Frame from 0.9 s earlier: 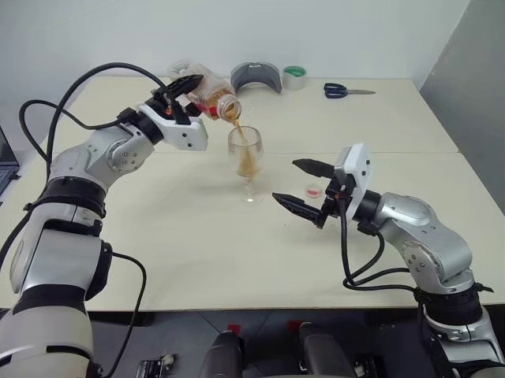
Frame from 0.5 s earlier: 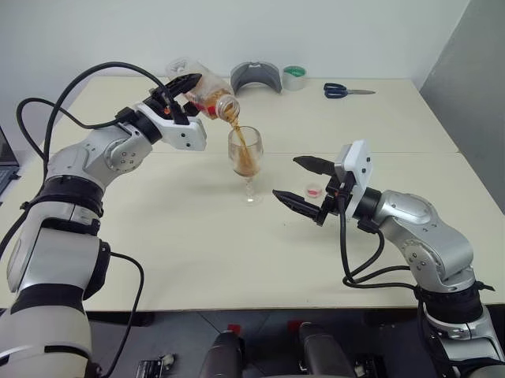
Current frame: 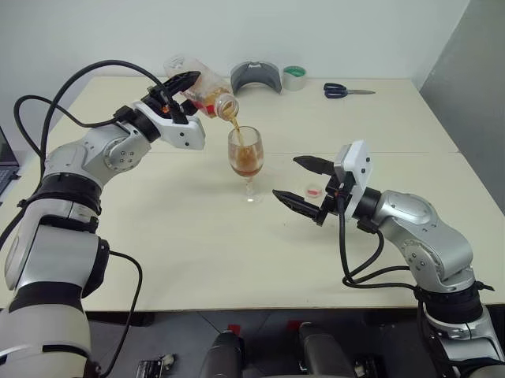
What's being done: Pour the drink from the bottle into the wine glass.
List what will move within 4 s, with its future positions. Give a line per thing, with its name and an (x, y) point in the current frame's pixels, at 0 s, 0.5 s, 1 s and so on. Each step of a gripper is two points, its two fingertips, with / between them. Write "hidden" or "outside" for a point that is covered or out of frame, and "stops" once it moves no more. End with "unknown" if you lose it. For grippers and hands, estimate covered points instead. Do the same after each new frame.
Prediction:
clear plastic drink bottle with red label: (199, 85) (199, 85) (201, 85) (207, 102) (171, 122) (155, 150) (154, 156) stops
left gripper: (200, 72)/(200, 102) (200, 72)/(200, 102) (202, 72)/(202, 103) (207, 89)/(214, 115) (157, 123)/(182, 129) (136, 151)/(167, 152) (132, 161)/(168, 161) (128, 173)/(169, 173) (125, 187)/(168, 187)
right gripper: (272, 191)/(293, 159) (273, 192)/(293, 161) (272, 192)/(293, 161) (270, 183)/(293, 151) (262, 196)/(282, 163) (249, 209)/(267, 173) (244, 211)/(262, 174) (260, 208)/(282, 179) (286, 206)/(316, 187)

